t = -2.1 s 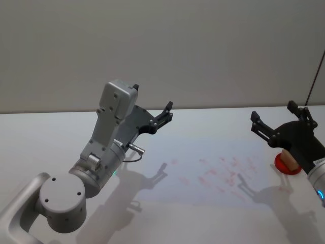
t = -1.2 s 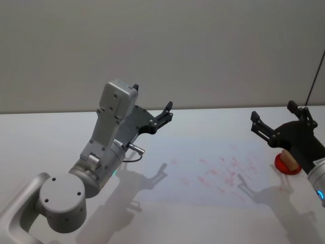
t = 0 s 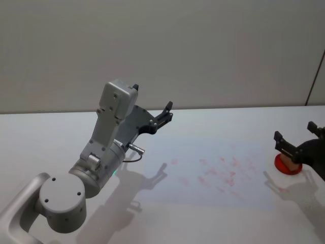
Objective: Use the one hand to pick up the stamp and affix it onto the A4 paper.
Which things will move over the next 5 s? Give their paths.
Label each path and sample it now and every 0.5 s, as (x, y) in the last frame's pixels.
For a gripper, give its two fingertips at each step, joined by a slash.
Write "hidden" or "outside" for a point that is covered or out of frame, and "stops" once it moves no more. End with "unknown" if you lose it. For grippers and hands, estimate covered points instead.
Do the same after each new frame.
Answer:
wooden stamp: (290, 159) (290, 159) (290, 159) (290, 159) (290, 159) (290, 159) (289, 159) (286, 157) (275, 151) (264, 148) (254, 160)
robot's right gripper: (276, 136)/(308, 126) (279, 143)/(309, 135) (278, 150)/(308, 142) (279, 154)/(308, 146) (279, 157)/(307, 149) (277, 159)/(304, 151) (280, 157)/(297, 153) (283, 156)/(289, 154) (277, 148)/(283, 146) (258, 146)/(264, 144) (249, 161)/(255, 158)

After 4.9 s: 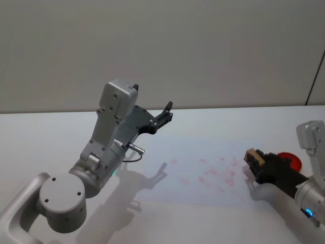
wooden stamp: (254, 159) (252, 167) (251, 172) (251, 172) (252, 169) (256, 158) (267, 149) (281, 150) (286, 155) (289, 158) (289, 159)
robot's right gripper: (249, 158)/(255, 155) (247, 167)/(253, 164) (245, 171)/(251, 168) (246, 172)/(252, 169) (248, 170)/(253, 167) (247, 154)/(253, 151) (260, 146)/(266, 143) (277, 148)/(284, 146) (281, 153)/(288, 150) (284, 156)/(290, 153) (282, 157)/(292, 154)

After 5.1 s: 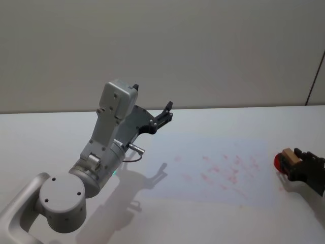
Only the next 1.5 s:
robot's right gripper: (280, 157)/(293, 153) (275, 153)/(301, 146) (276, 150)/(304, 141) (276, 148)/(305, 140)

